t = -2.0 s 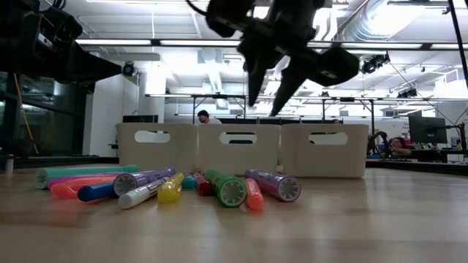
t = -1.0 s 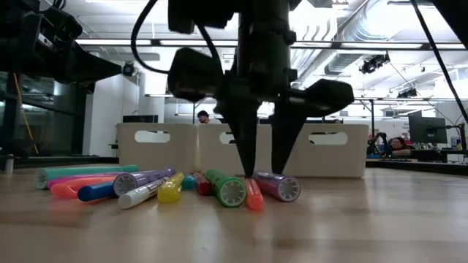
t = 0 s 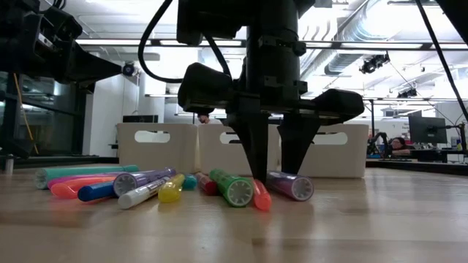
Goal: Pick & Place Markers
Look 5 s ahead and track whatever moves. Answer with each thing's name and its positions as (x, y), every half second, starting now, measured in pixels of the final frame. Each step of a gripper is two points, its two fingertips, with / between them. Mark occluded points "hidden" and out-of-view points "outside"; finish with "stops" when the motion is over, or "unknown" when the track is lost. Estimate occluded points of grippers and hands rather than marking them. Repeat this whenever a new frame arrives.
purple marker: (288, 185) (291, 184) (291, 184) (297, 149) (304, 114) (310, 80) (315, 113) hidden hidden hidden hidden
robot's right gripper: (283, 206)/(302, 203) (288, 205)/(295, 205) (282, 193)/(289, 192) (262, 133)/(269, 134) (290, 83)/(295, 84) (307, 85)/(311, 84) (313, 118)/(317, 119) (298, 135)/(303, 137) (295, 139)/(309, 143) (284, 134)/(296, 140) (301, 124)/(312, 129)

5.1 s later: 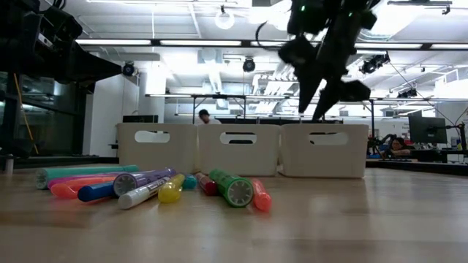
coral highlighter: (260, 194) (260, 194) (260, 194) (260, 194) (260, 194) (260, 194) (260, 194) (269, 195) (290, 195) (301, 194) (301, 194)
green marker: (231, 187) (231, 187) (231, 187) (231, 187) (231, 187) (231, 187) (224, 188) (215, 189) stops
robot's right gripper: (302, 114)/(312, 120) (300, 94)/(313, 103) (277, 84)/(294, 92) (269, 124)/(296, 130) (249, 152)/(276, 157) (250, 167)/(276, 170) (251, 169)/(275, 172) (250, 201)/(277, 204) (322, 217)/(348, 215) (326, 222)/(344, 218) (311, 220)/(320, 217)

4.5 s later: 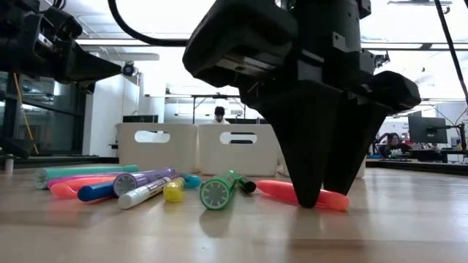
coral highlighter: (301, 194) (301, 194) (301, 194) (302, 194) (304, 189) (295, 157) (244, 99) (209, 75) (173, 52) (151, 38) (151, 39)
robot's left gripper: (120, 64)/(120, 63) (120, 64)/(120, 63) (120, 64)/(120, 63) (120, 63)/(120, 63) (120, 63)/(120, 62) (120, 62)/(119, 62) (118, 46)/(116, 41) (130, 36)/(122, 16) (143, 32)/(137, 13) (152, 38)/(148, 20) (157, 37)/(153, 19)
robot's right gripper: (326, 222)/(344, 218) (311, 220)/(320, 217) (315, 220)/(316, 220) (326, 223)/(327, 223) (328, 211)/(328, 211) (319, 171)/(320, 171) (244, 100)/(245, 100) (169, 65)/(169, 65) (153, 41)/(153, 41) stops

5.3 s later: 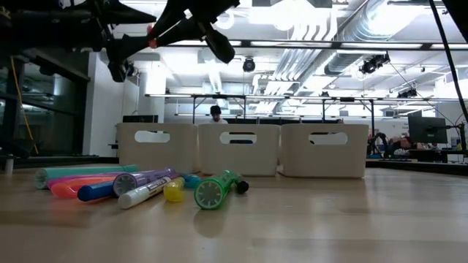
coral highlighter: (151, 37) (152, 42) (152, 47) (155, 52) (147, 74) (147, 101) (153, 123) hidden hidden hidden hidden
robot's left gripper: (160, 28)/(155, 9) (162, 29)/(161, 23) (162, 32)/(161, 26) (164, 38)/(164, 32) (161, 62)/(163, 58) (160, 98)/(163, 95) (157, 126)/(164, 123) (171, 107)/(177, 103) (166, 41)/(166, 32) outside outside
robot's right gripper: (150, 40)/(150, 40) (151, 42)/(151, 43) (149, 40)/(154, 46) (220, 47)/(233, 57) (272, 57)/(284, 62) (305, 92)/(319, 94) (315, 95)/(329, 98) (318, 95)/(331, 98) (274, 83)/(292, 92) (223, 81)/(241, 94) (192, 92)/(211, 107)

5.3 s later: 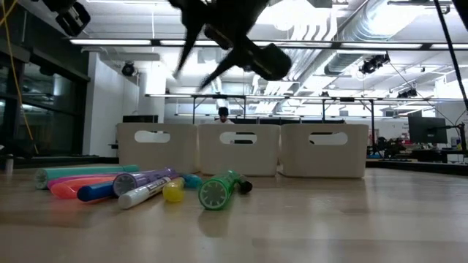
black-capped marker: (242, 183) (242, 183) (248, 183) (255, 183) (255, 184) (255, 184) (265, 183) (262, 168) (255, 150) (249, 129) (245, 105)
robot's right gripper: (177, 77)/(193, 89) (201, 129)/(221, 134) (230, 150)/(249, 151) (236, 186)/(256, 187) (253, 196)/(275, 196) (255, 198)/(275, 198) (264, 198)/(265, 198) (260, 193)/(261, 193) (253, 171)/(253, 171) (236, 110)/(236, 110) (235, 83)/(235, 83)

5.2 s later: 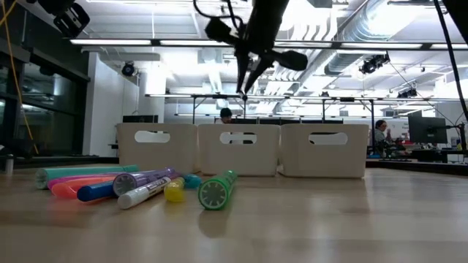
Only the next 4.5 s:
black-capped marker: (244, 96) (242, 121) (247, 138) hidden hidden hidden hidden hidden hidden hidden
robot's right gripper: (241, 93)/(241, 93) (239, 117)/(239, 117) (245, 134)/(245, 134) (245, 134)/(250, 135) (237, 127)/(249, 130) (225, 106)/(241, 112) (202, 86)/(219, 95) (188, 70)/(204, 81) (193, 82)/(214, 94) (188, 74)/(212, 89)

